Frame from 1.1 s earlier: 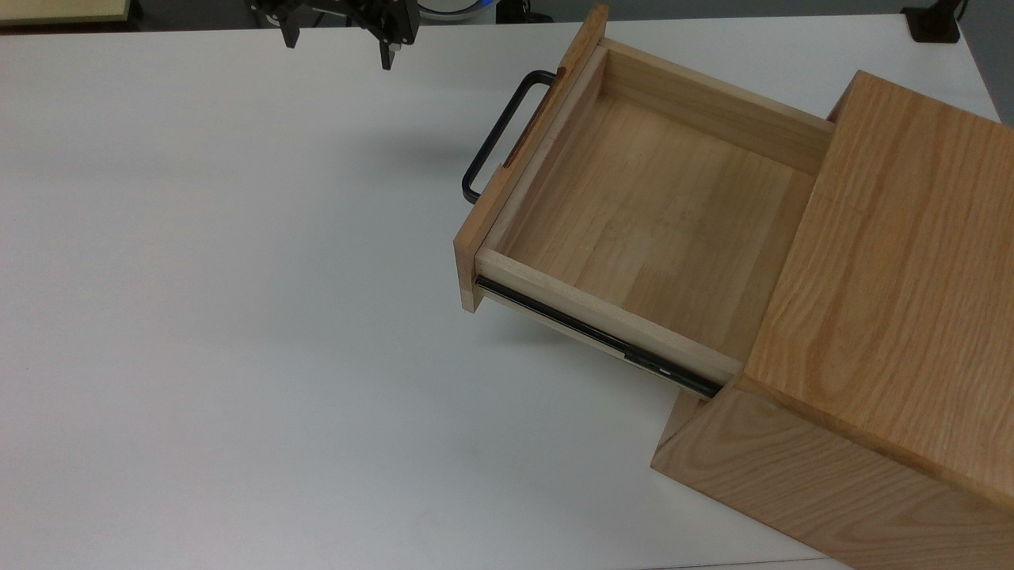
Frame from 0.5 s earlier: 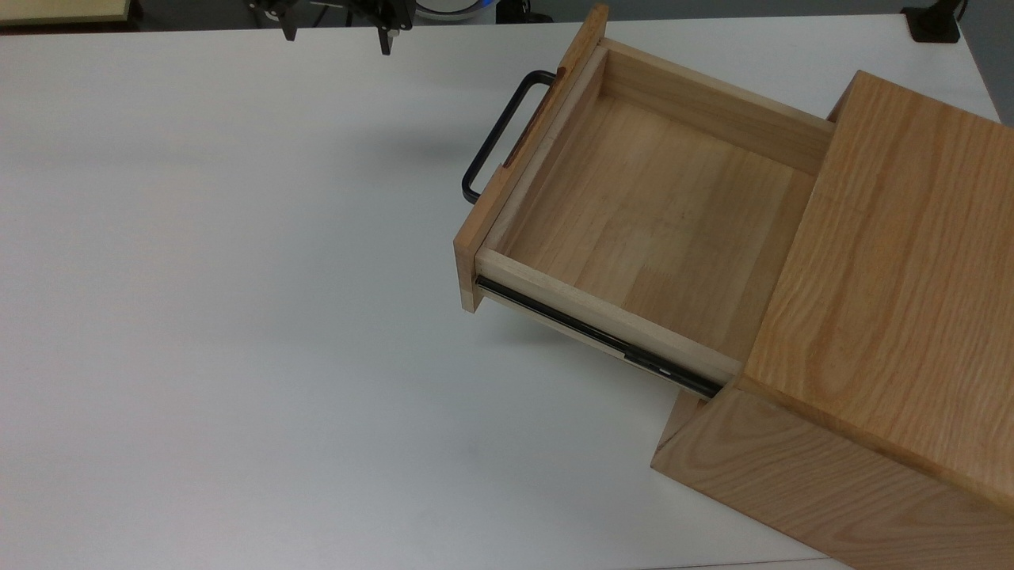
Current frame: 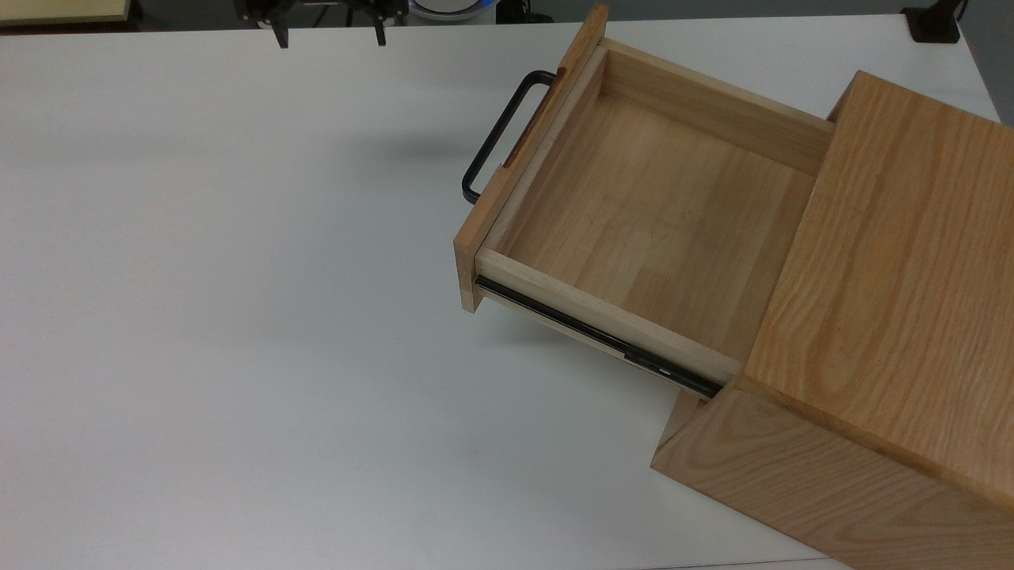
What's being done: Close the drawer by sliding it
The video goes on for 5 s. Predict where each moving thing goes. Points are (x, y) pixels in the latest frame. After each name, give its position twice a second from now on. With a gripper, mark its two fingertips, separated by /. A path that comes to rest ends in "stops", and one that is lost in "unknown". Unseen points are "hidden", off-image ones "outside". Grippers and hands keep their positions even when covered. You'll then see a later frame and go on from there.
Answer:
wooden drawer with black handle: (643, 212) (643, 212) (643, 212) (644, 212) (653, 217) (728, 249) (823, 288) (879, 311) (900, 319) stops
robot gripper: (284, 47)/(382, 44) (308, 64)/(381, 26) (367, 75)/(398, 45) (440, 99)/(445, 92) (485, 149)/(490, 141) (555, 183)/(560, 175) (641, 228)/(646, 220) (692, 252)/(696, 244) (710, 258)/(715, 250) (712, 254)/(716, 246) (566, 134)/(585, 123)

